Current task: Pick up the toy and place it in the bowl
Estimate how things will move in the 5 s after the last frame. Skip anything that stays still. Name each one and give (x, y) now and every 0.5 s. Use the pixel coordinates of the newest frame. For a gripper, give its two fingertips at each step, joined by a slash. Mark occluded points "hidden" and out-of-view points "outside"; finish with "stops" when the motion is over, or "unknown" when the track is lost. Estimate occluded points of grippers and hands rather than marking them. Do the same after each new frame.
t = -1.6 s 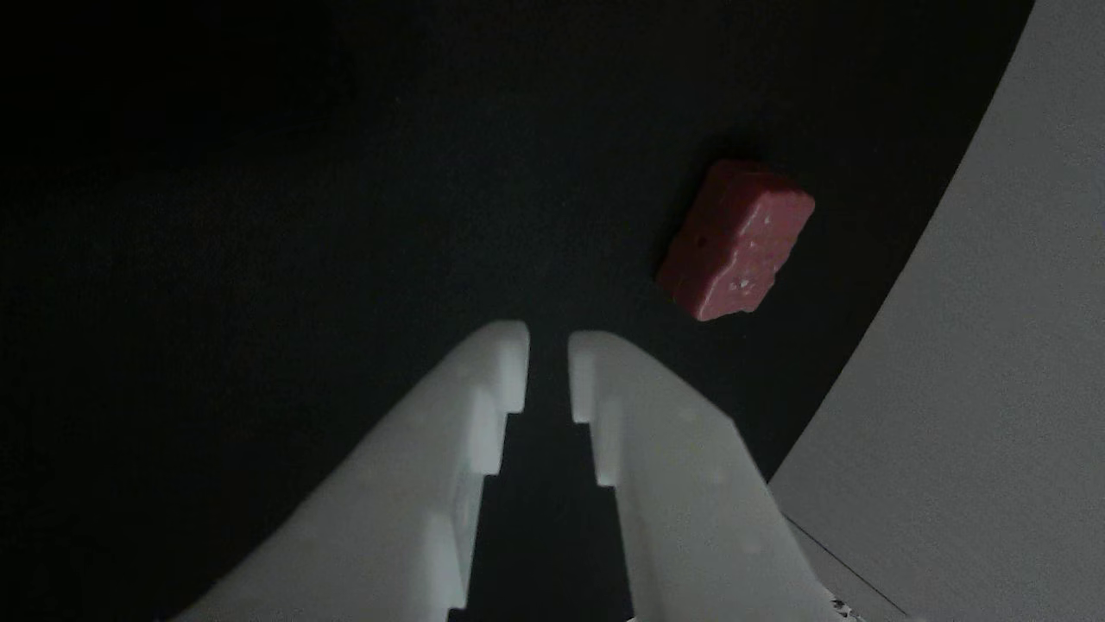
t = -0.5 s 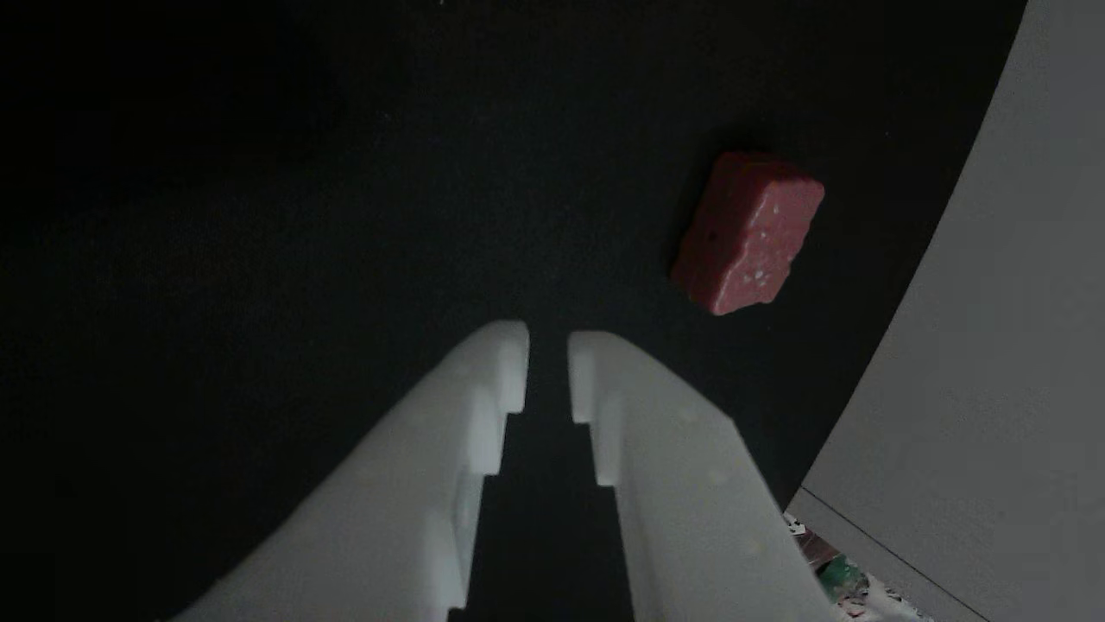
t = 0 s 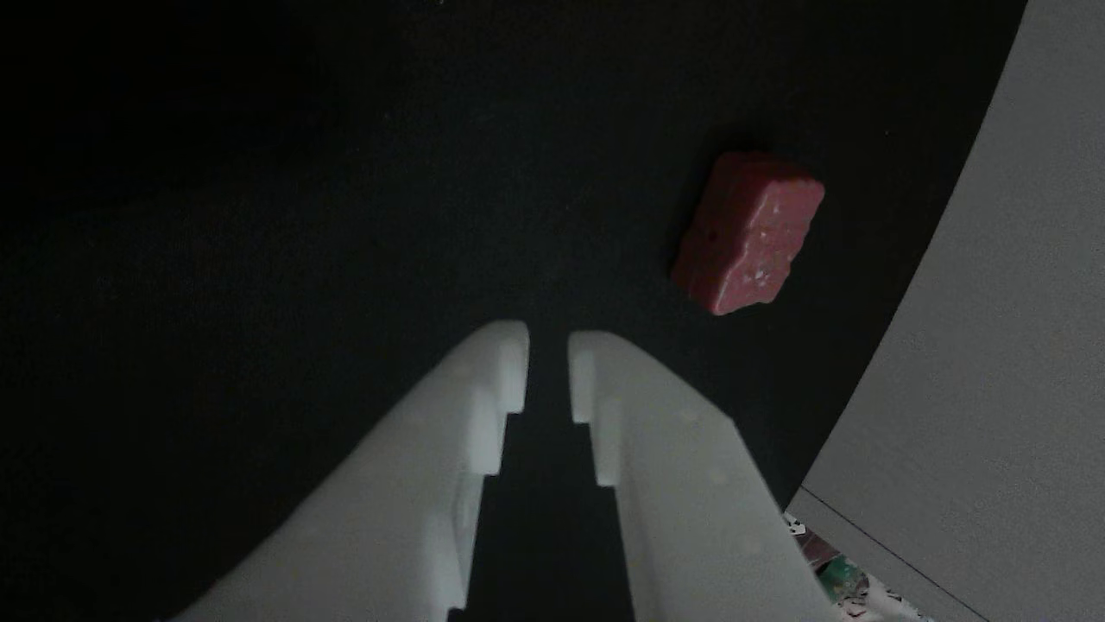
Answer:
red toy meat cube: (748, 232) (748, 232) (748, 232) (702, 220) (644, 206) (641, 240) (551, 153) (575, 181) (694, 214) (731, 253) (691, 280)
white gripper: (514, 323)/(582, 333) (514, 323)/(582, 333) (514, 323)/(582, 333) (514, 323)/(582, 333) (514, 323)/(582, 333) (514, 323)/(582, 333) (514, 323)/(582, 333) (514, 323)/(582, 333) (514, 323)/(952, 356) (514, 323)/(1022, 370) (514, 323)/(971, 362)

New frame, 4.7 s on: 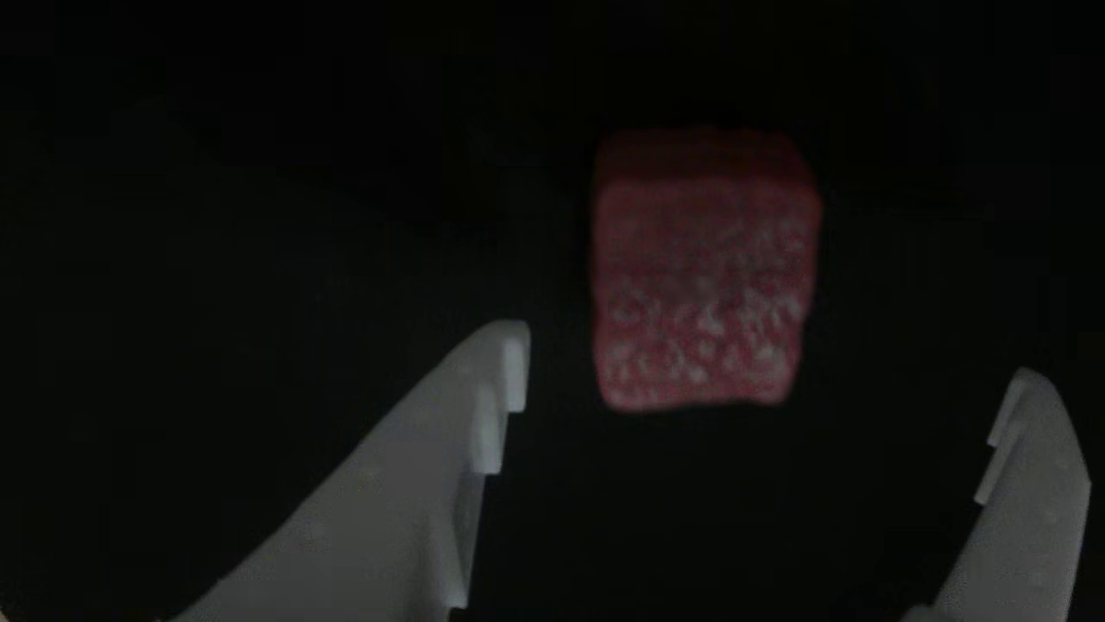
red toy meat cube: (704, 266) (682, 289) (660, 311) (637, 333) (638, 333) (639, 333) (593, 200) hidden hidden hidden hidden
white gripper: (514, 323)/(1022, 370) (513, 323)/(937, 356) (512, 323)/(852, 343) (511, 323)/(767, 330) (511, 323)/(767, 330) (511, 323)/(768, 330) (514, 323)/(913, 347) (514, 323)/(661, 336) (514, 323)/(584, 333) stops

